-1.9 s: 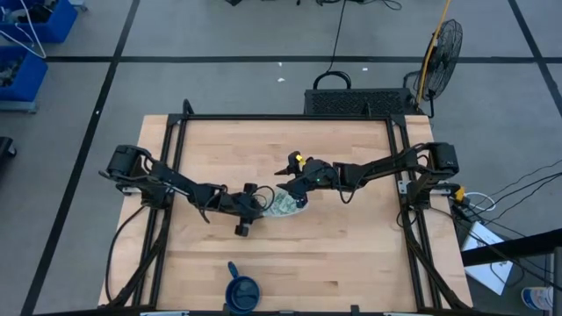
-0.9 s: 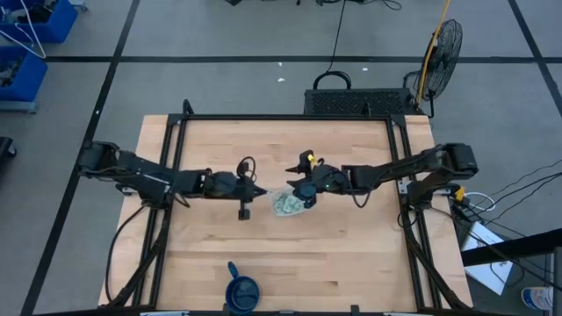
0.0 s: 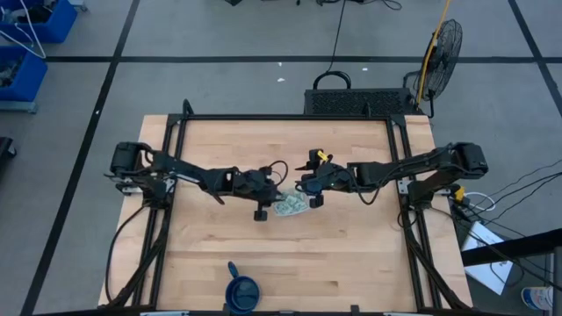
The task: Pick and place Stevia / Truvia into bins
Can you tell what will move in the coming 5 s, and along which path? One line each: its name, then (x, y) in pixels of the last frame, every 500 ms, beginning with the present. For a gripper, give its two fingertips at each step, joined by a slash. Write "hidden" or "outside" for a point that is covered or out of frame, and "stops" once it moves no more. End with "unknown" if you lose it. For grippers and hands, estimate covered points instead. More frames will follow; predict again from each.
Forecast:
robot's left gripper: (283, 195)/(282, 199) (243, 154)/(245, 164) (191, 150)/(194, 160) (206, 164)/(206, 175) (217, 171)/(217, 181) stops
robot's right gripper: (296, 179)/(297, 168) (321, 151)/(326, 141) (345, 158)/(351, 148) (345, 167)/(347, 155) (346, 180)/(347, 169) (346, 180)/(347, 170) (346, 181)/(347, 170) (353, 186)/(353, 175) stops

